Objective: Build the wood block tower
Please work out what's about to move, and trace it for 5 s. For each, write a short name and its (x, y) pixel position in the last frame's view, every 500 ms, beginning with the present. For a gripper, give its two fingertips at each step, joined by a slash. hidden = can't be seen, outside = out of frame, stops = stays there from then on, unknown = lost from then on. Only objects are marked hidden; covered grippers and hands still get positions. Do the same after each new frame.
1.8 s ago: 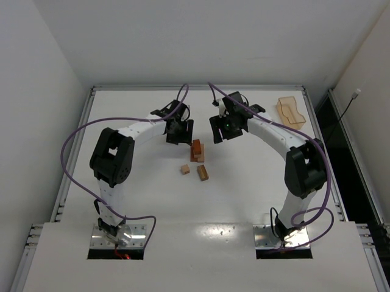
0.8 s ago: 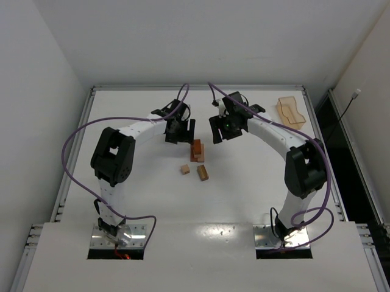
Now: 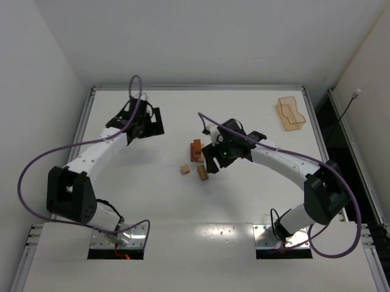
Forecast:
long brown wood block: (203, 173) (203, 173) (203, 173) (204, 172) hidden hidden hidden (201, 149) (190, 144) (180, 137) (177, 136)
robot's left gripper: (142, 135)/(162, 131) (120, 139)/(139, 132) (119, 141)/(138, 133) (121, 142)/(139, 133) (120, 143)/(139, 135) (124, 141)/(144, 136) (148, 145)/(161, 148) (153, 123)/(167, 131) (159, 125)/(172, 130) (167, 129)/(177, 134) (171, 130)/(179, 135)
robot's right gripper: (208, 171)/(218, 164) (207, 175)/(217, 170) (198, 176)/(206, 172) (202, 175)/(206, 174) (204, 169)/(208, 167) (230, 159)/(234, 156) (229, 148)/(234, 145) (205, 151)/(207, 146) (189, 148)/(192, 143) (180, 142)/(183, 137) (177, 141)/(180, 136)

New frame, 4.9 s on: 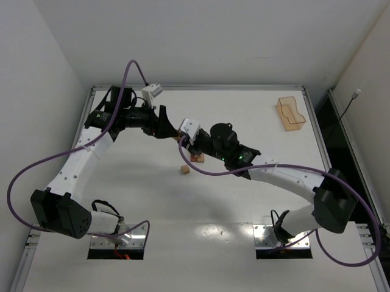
long brown wood block: (177, 136) (176, 136) (175, 136) (174, 137) (175, 139) (181, 139) (188, 139) (194, 139) (196, 139) stops
robot's left gripper: (170, 130)/(178, 134) (173, 131)/(178, 134) (174, 132)/(177, 133) (175, 134)/(176, 134) (173, 135)/(176, 136) (171, 126)/(174, 127) (189, 117)/(192, 119) (196, 134)/(199, 136) (198, 135)/(200, 138) stops
robot's right gripper: (178, 141)/(180, 136) (176, 141)/(178, 136) (176, 141)/(179, 136) (177, 142)/(179, 137) (174, 147)/(183, 129) (200, 139)/(214, 123) (238, 141)/(254, 132) (236, 139)/(250, 133) (235, 136)/(249, 130) stops

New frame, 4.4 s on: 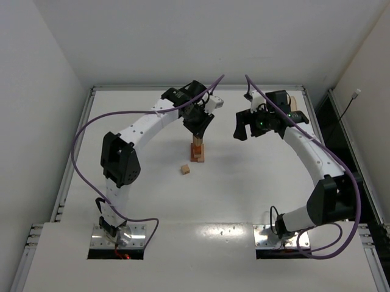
long brown wood block: (197, 140) (198, 140) (197, 140) (193, 138) (190, 137) (191, 133) (194, 134) (196, 136) (196, 139) (196, 141) (197, 142)
robot's left gripper: (200, 135)/(202, 137) (200, 135)/(203, 137) (200, 135)/(203, 137) (199, 135)/(202, 137) (191, 133)/(194, 134) (187, 130)/(191, 130) (192, 134)/(196, 133) (197, 132)/(201, 132) (196, 134)/(201, 134) (195, 139)/(200, 139) (196, 140)/(200, 140)

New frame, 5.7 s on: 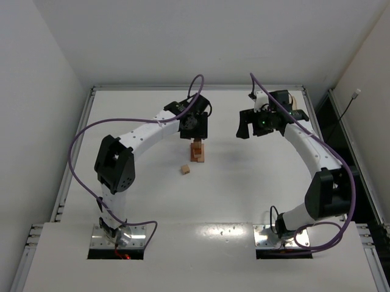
robot's left gripper: (194, 139)/(204, 139) (190, 136)/(208, 137) (150, 115)/(172, 114) (138, 142)/(157, 144) (137, 136)/(155, 137) (139, 136)/(155, 136) (138, 135)/(154, 134) (138, 135)/(154, 134) (137, 135)/(153, 134) (136, 138)/(152, 136) (128, 143)/(145, 141)
robot's right gripper: (237, 135)/(251, 132) (237, 136)/(251, 132) (227, 143)/(233, 140) (204, 189)/(201, 174) (191, 177)/(186, 167) (185, 174)/(180, 165) (188, 175)/(184, 166) (186, 173)/(182, 163) (185, 171)/(184, 167) (184, 172)/(183, 168) (193, 136)/(196, 132)

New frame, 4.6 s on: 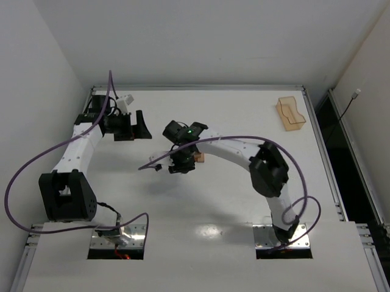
small light wood cube: hidden hidden (208, 126) (227, 123) (218, 138) (210, 135) (202, 127) (194, 130) (194, 134) (197, 133) (198, 130)
robot's left gripper: (136, 138)/(151, 137) (127, 143)/(145, 142) (130, 144)/(147, 144) (131, 144)/(148, 144) (132, 148)/(149, 148) (134, 150)/(150, 149) (135, 151)/(151, 149) (139, 146)/(153, 144) (141, 148)/(155, 146) stops
robot's right gripper: (183, 171)/(182, 167) (194, 136)/(198, 132) (205, 128)/(208, 124) (225, 125)/(229, 121) (215, 141)/(218, 137) (208, 139)/(210, 136) (200, 130)/(202, 127) (191, 133)/(193, 129) (192, 138)/(194, 134) (195, 137)/(197, 133) (196, 133)/(198, 130)

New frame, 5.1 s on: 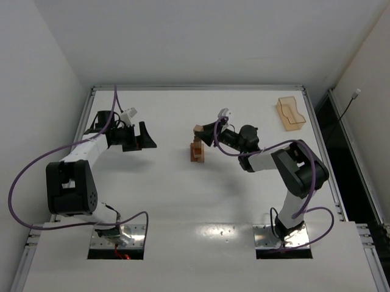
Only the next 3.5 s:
robot's left gripper: (143, 148)/(156, 146) (144, 149)/(157, 146) (144, 149)/(157, 147) (144, 149)/(157, 146) (144, 149)/(157, 147) (144, 149)/(157, 147) (142, 147)/(155, 146) (134, 143)/(151, 145)
robot's right gripper: (196, 133)/(198, 129) (196, 134)/(198, 130) (196, 134)/(198, 131) (195, 137)/(197, 133) (194, 139)/(197, 133) (192, 141)/(199, 128) (193, 135)/(201, 117) (237, 126)/(249, 117)

